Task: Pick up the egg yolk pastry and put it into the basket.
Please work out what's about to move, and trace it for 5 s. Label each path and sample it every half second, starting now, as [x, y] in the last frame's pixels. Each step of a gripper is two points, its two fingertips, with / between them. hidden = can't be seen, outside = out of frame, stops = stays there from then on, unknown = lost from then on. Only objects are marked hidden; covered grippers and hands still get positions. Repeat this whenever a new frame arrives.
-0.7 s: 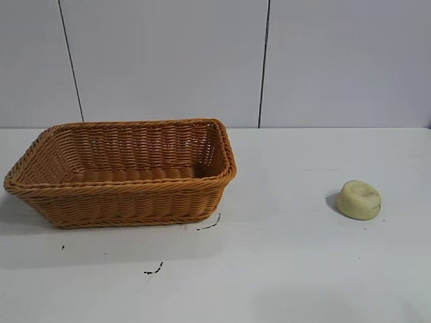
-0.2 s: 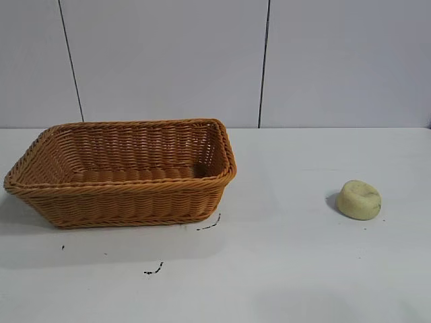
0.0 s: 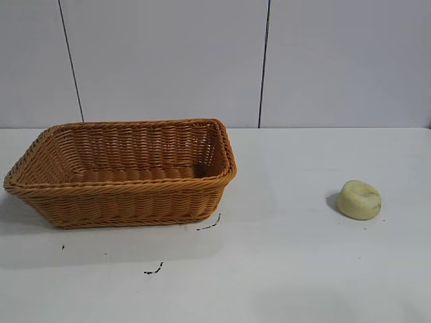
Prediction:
pale yellow egg yolk pastry: [358, 200] [358, 200] [358, 200] [358, 200] [358, 200] [358, 200] [358, 200] [358, 200] [359, 199] [363, 158] [348, 94]
black robot gripper: outside outside outside [376, 127]/[430, 128] [353, 147]/[414, 148] [337, 171]/[400, 171] [331, 194]/[392, 193] [331, 203]/[385, 203] [342, 203]/[377, 199] [354, 163]/[375, 152] [339, 100]/[361, 88]

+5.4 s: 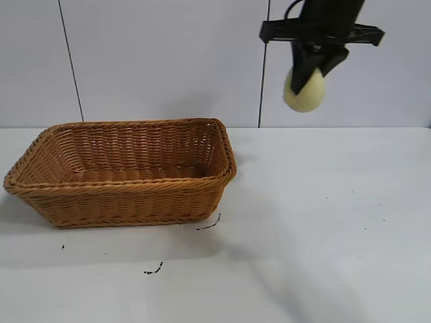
pale yellow egg yolk pastry: [304, 88] [190, 87] [128, 145] [137, 172] stops
black robot gripper: [296, 94]/[317, 81] [183, 92]/[203, 81] [119, 149]/[139, 142] [112, 161]/[158, 150] [137, 98]/[199, 92] [269, 91]/[326, 90] [358, 103]/[421, 105] outside outside outside outside

